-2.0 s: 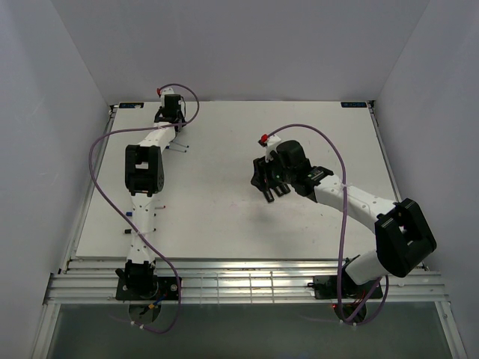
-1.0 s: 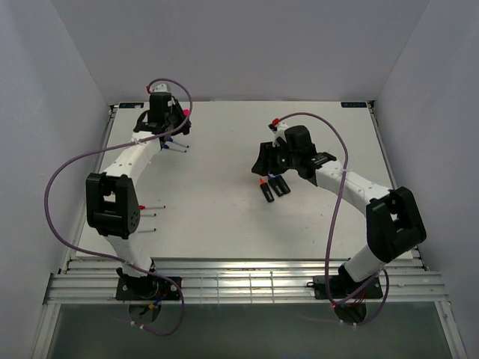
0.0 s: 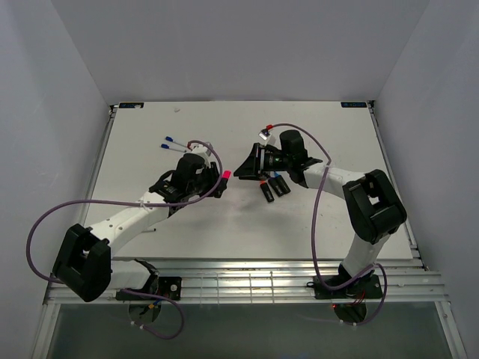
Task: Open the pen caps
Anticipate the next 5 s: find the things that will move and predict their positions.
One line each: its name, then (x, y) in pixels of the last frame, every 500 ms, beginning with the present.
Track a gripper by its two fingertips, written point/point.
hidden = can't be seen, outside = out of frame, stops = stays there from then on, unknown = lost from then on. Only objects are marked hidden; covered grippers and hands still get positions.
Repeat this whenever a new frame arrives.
black highlighter body with pink tip: (222, 187) (226, 190) (227, 193) (231, 200) (238, 208) (241, 211) (242, 212) (243, 205) (244, 198) stops
pink highlighter cap: (226, 174) (230, 178) (232, 181) (234, 186) (238, 192) (241, 195) (242, 195) (244, 189) (246, 183) (244, 182) (243, 180)
robot's left gripper: (219, 186)/(225, 186) (224, 189)/(230, 189) (226, 191)/(232, 191) (225, 196)/(240, 197) (242, 204)/(249, 206) (245, 206)/(249, 208) (248, 207)/(251, 208) (247, 215)/(254, 219) (247, 215)/(254, 218) (250, 213)/(252, 213) (247, 206)/(249, 206)
robot's right gripper: (234, 174)/(238, 177) (231, 176)/(234, 179) (229, 178)/(230, 180) (230, 187)/(231, 188) (237, 193)/(237, 195) (239, 194)/(239, 195) (241, 193)/(240, 194) (244, 185)/(243, 185) (245, 184)/(245, 184) (246, 188)/(245, 189) (241, 182)/(242, 182)

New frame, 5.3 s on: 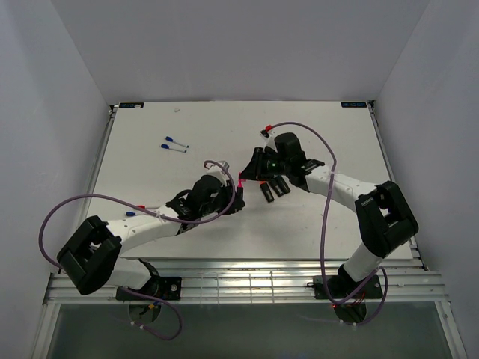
black highlighter body with pink tip: (239, 197) (243, 201) (247, 203) (251, 201) (254, 199) stops
pink highlighter cap: (242, 179) (248, 172) (252, 167) stops
robot's left gripper: (241, 202)/(244, 202) (236, 205)/(240, 205) (253, 212)/(255, 211) (259, 206)/(261, 205) (254, 204)/(260, 201) (246, 199)/(257, 194) (190, 166)/(199, 159) (170, 134)/(174, 130) (168, 136)/(173, 131) (166, 137)/(172, 132) (165, 140)/(171, 135)
robot's right gripper: (241, 176)/(243, 176) (246, 172)/(249, 172) (248, 165)/(251, 165) (249, 168)/(252, 167) (249, 168)/(256, 166) (247, 160)/(259, 157) (241, 165)/(260, 157) (248, 179)/(268, 172) (250, 177)/(270, 170) stops

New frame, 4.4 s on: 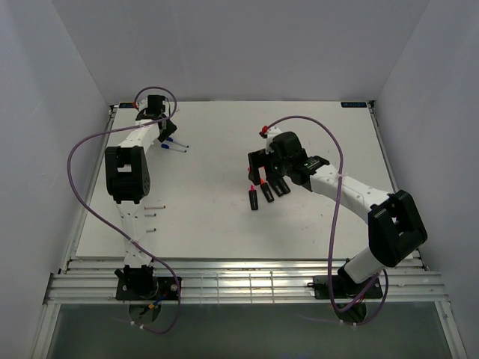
thin white pen body: (180, 144) (180, 144) (180, 144) (178, 145) (181, 146) (200, 155) (224, 178) (233, 184) (235, 185) (235, 184) hidden
small blue pen cap: (169, 139) (169, 139) (169, 139) (170, 139) (175, 138) (195, 144) (222, 165) (230, 172) (230, 172) (230, 171) hidden
robot's left gripper: (166, 137)/(172, 132) (166, 139)/(172, 134) (165, 140)/(171, 134) (167, 138)/(168, 137) (171, 135)/(173, 133) (208, 137)/(210, 136) (221, 160)/(223, 160) (229, 165)/(231, 165) (227, 166)/(229, 165) (233, 168)/(235, 167) (234, 172)/(236, 171)
robot's right gripper: (250, 177)/(270, 169) (249, 176)/(270, 168) (249, 175)/(270, 167) (251, 176)/(271, 168) (251, 177)/(271, 169) (240, 181)/(256, 173) (231, 188)/(241, 185) (227, 184)/(235, 183) (230, 184)/(230, 184) (243, 183)/(244, 183) (242, 190)/(242, 189)

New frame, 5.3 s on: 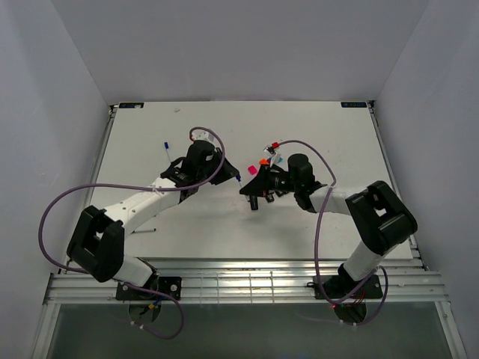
thin white pen body: (244, 190) (240, 188) (237, 191) (234, 194) (234, 194) (233, 194) hidden hidden (242, 197) (245, 201) (249, 197)
small blue pen cap: (238, 178) (232, 177) (228, 180) (225, 184) (225, 184) (225, 183) hidden hidden (217, 174) (225, 174) (232, 177)
robot's left gripper: (235, 172)/(236, 171) (225, 172)/(226, 171) (227, 176)/(228, 175) (222, 183)/(229, 177) (227, 180)/(229, 178) (226, 180)/(228, 179) (233, 170)/(234, 168) (220, 167)/(222, 166) (213, 168)/(215, 167) (225, 171)/(227, 170) (233, 175)/(234, 175)
robot's right gripper: (239, 191)/(240, 191) (232, 189)/(232, 189) (236, 192)/(237, 192) (231, 195)/(232, 194) (230, 195)/(231, 195) (230, 194)/(230, 194) (240, 182)/(241, 182) (233, 190)/(233, 189) (234, 193)/(235, 193) (244, 203)/(245, 202) (250, 196)/(251, 196)

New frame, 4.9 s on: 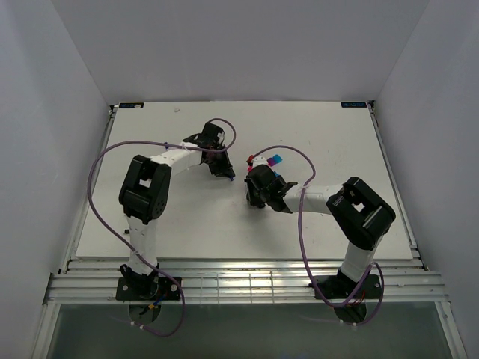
thin white pen body: hidden hidden hidden (169, 155) (169, 155) (169, 155) (170, 155) (171, 155) (179, 159) (217, 173) (232, 179)
small blue pen cap: (166, 145) (166, 145) (166, 145) hidden hidden (166, 145) (166, 145) (167, 146) (175, 150) (214, 160) (230, 165)
robot's left gripper: (232, 176)/(234, 175) (233, 175)/(238, 172) (226, 176)/(235, 172) (190, 153)/(198, 149) (164, 145)/(175, 141) (159, 144)/(168, 141) (159, 147)/(168, 144) (166, 145)/(168, 144) (175, 148)/(176, 147) (222, 156)/(224, 155) (231, 160)/(232, 159)
robot's right gripper: (249, 196)/(250, 196) (251, 195)/(255, 194) (251, 196)/(258, 194) (243, 189)/(253, 183) (242, 200)/(253, 192) (242, 204)/(254, 195) (242, 205)/(253, 196) (241, 205)/(253, 195) (241, 193)/(256, 184) (230, 180)/(238, 179) (228, 179)/(233, 180)

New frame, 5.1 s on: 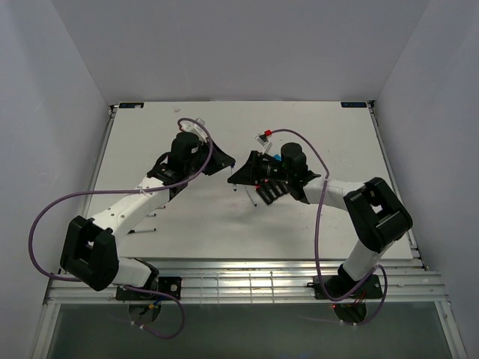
thin white pen body: (234, 179) hidden (242, 188) hidden hidden (233, 209) (238, 206) (243, 201) (244, 198) (244, 196) hidden
small blue pen cap: (232, 166) (229, 164) (236, 172) hidden hidden (210, 161) (217, 167) (225, 172) stops
robot's left gripper: (233, 161)/(234, 160) (229, 160)/(231, 159) (237, 166)/(238, 165) (232, 171)/(234, 170) (228, 174)/(230, 173) (206, 156)/(207, 155) (214, 166)/(216, 165) (225, 170)/(227, 169) (222, 174)/(231, 171) (214, 168)/(227, 163) (159, 178)/(170, 168)
robot's right gripper: (228, 180)/(232, 180) (230, 177)/(231, 177) (241, 185)/(242, 184) (234, 191)/(235, 190) (237, 191)/(238, 190) (230, 221)/(231, 221) (238, 206)/(239, 205) (245, 205)/(246, 205) (248, 198)/(249, 197) (246, 198)/(252, 195) (235, 204)/(247, 197)

